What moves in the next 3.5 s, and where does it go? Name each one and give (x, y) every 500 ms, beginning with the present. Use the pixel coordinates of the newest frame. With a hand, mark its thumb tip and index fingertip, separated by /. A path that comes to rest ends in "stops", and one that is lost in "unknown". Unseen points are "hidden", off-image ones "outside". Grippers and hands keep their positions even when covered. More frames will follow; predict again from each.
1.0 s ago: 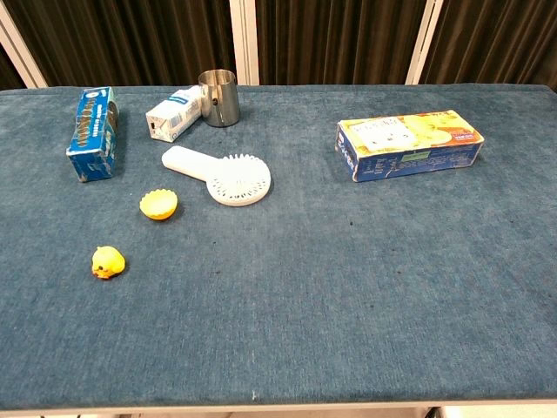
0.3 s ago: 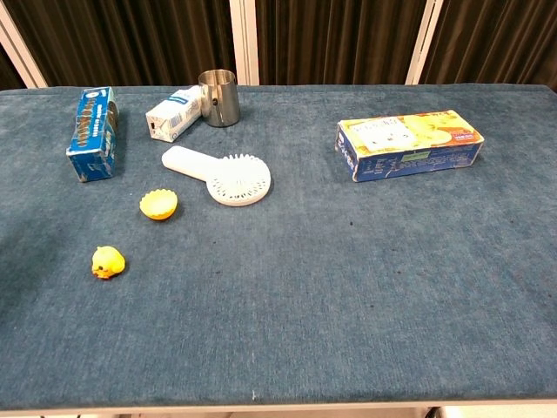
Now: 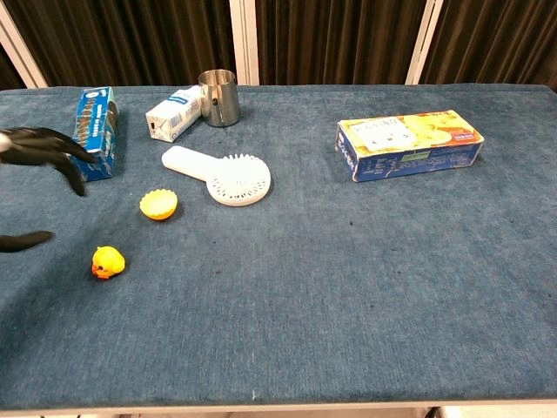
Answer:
yellow toy chick: (108, 262) (108, 262) (108, 262) (122, 227) (158, 194) (158, 196) stops
five-fingered robot hand: (52, 234)/(83, 194) (87, 268)/(110, 236) (100, 276)/(116, 248) (116, 239)/(127, 213) (154, 205)/(163, 182) (153, 204)/(162, 183) (134, 188)/(149, 165) outside

